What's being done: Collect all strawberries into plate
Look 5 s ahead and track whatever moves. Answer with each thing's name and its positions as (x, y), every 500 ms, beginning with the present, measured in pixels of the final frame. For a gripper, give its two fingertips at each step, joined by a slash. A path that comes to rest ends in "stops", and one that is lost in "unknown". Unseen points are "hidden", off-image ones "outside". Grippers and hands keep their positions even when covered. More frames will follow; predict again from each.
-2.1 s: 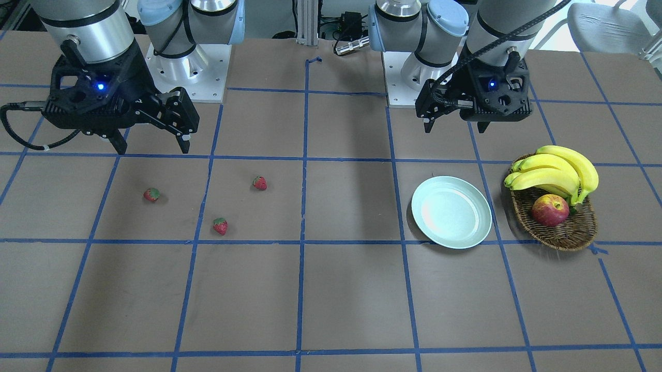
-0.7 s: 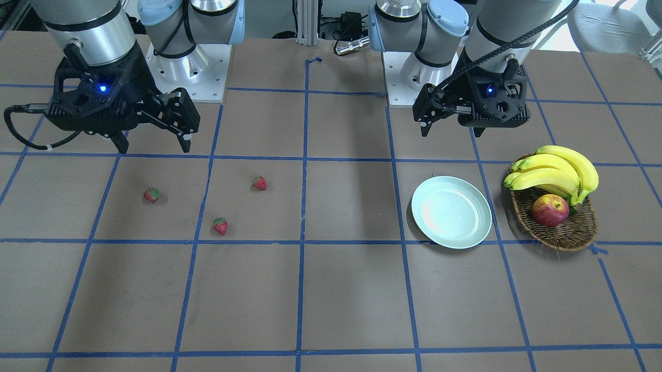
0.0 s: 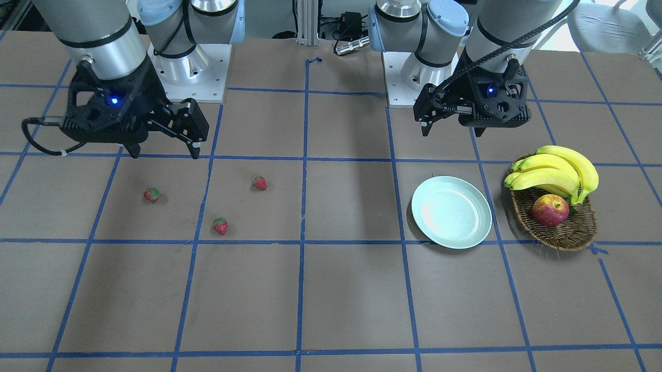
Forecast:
red strawberry: (260, 183) (260, 183) (260, 183) (264, 183) (283, 186) (301, 188) (318, 194) (335, 202) (342, 206) stops
robot's right gripper: (217, 165)/(167, 163) (263, 184)/(224, 179) (269, 187)/(235, 182) (270, 182)/(243, 179) (263, 184)/(252, 183) (295, 187)/(283, 186) (341, 193)/(329, 194) (349, 195)/(327, 196) (306, 211)/(268, 211) (239, 220)/(201, 218) (235, 220)/(201, 219)

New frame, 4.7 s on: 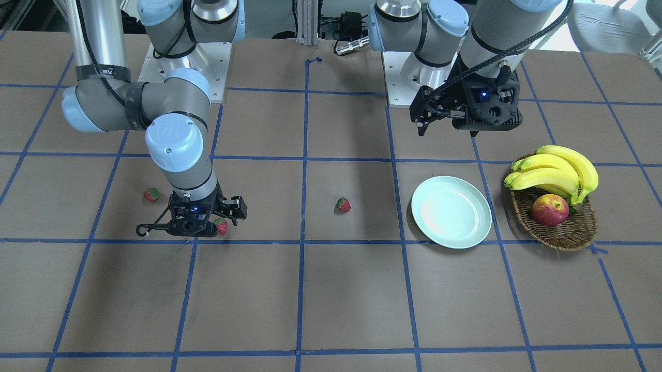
red strawberry: (220, 225) (220, 226) (224, 226) (276, 212) (309, 205) (315, 206) (320, 207) stops
robot's right gripper: (235, 221)/(197, 219) (233, 221)/(207, 220) (228, 224)/(214, 224) (268, 217)/(256, 217) (327, 195)/(315, 197) (333, 196)/(309, 200) (286, 207)/(250, 208) (204, 206)/(166, 201) (171, 199)/(134, 194) (171, 197)/(146, 193) (155, 197)/(141, 195)

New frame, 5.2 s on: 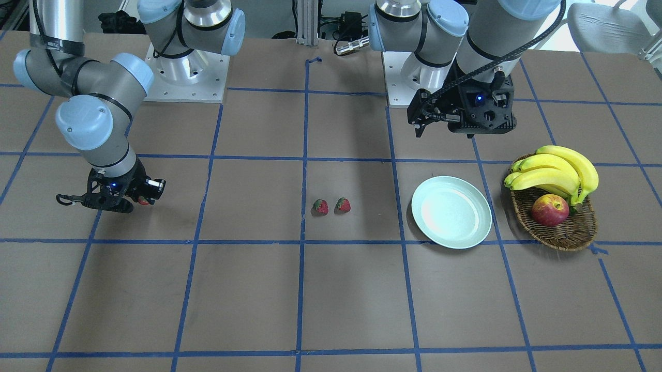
red strawberry: (143, 197) (224, 218) hidden hidden (335, 219) stops
robot's right gripper: (155, 202)/(142, 200) (223, 217)/(209, 217) (323, 220)/(310, 221) (344, 215)/(330, 217) (330, 202)/(295, 206) (234, 173)/(186, 173) (180, 159)/(129, 155) (175, 166)/(122, 161) (202, 156)/(149, 153) (202, 147)/(147, 146) (196, 148)/(140, 145)

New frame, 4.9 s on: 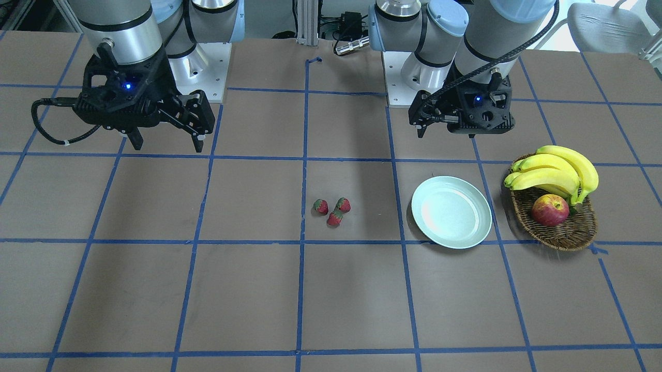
robot's left gripper: (467, 135)/(421, 135) (467, 135)/(421, 135) (467, 135)/(421, 135) (468, 138)/(422, 139) (432, 166)/(391, 167) (396, 179)/(359, 183) (378, 191)/(343, 195) (366, 202)/(331, 203) (364, 201)/(331, 199) (358, 206)/(331, 204) (352, 207)/(334, 205)
robot's right gripper: (196, 148)/(141, 145) (191, 148)/(134, 144) (187, 148)/(131, 144) stops

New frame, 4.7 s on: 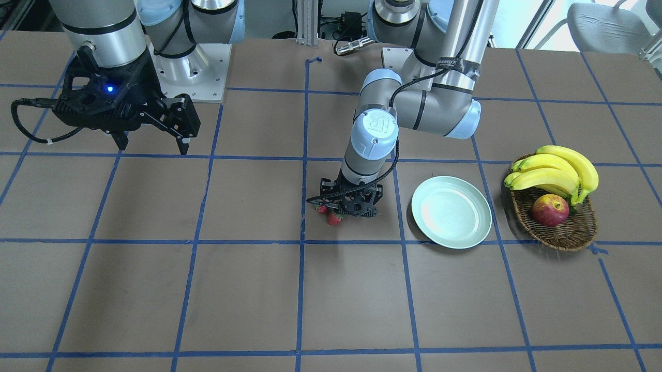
robot's left gripper: (357, 207)/(331, 204) (350, 207)/(337, 205) (356, 209)/(342, 208) (395, 214)/(380, 214) (446, 211)/(432, 210) (456, 206)/(440, 205) (456, 208)/(421, 208) (397, 209)/(366, 223) (363, 222)/(336, 240) (351, 218)/(325, 236) (346, 216)/(328, 229)

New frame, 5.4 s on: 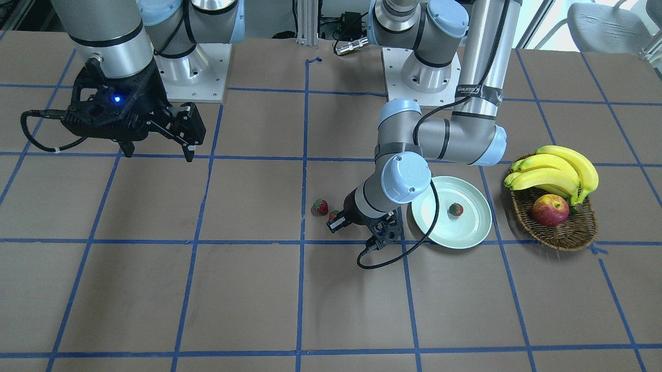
red strawberry: (321, 207) (321, 207) (321, 207) (321, 207) (321, 207) (321, 207) (321, 207) (321, 207) (321, 207) (334, 211) (347, 215)
red strawberry: (335, 219) hidden hidden hidden hidden hidden (445, 190) stops
robot's left gripper: (342, 220)/(332, 227) (365, 218)/(354, 224) (416, 207)/(404, 210) (450, 205)/(436, 207) (455, 201)/(432, 204) (399, 196)/(365, 204) (354, 198)/(325, 215) (338, 204)/(313, 224) (334, 200)/(311, 219) (325, 210)/(315, 218) (342, 216)/(333, 222)

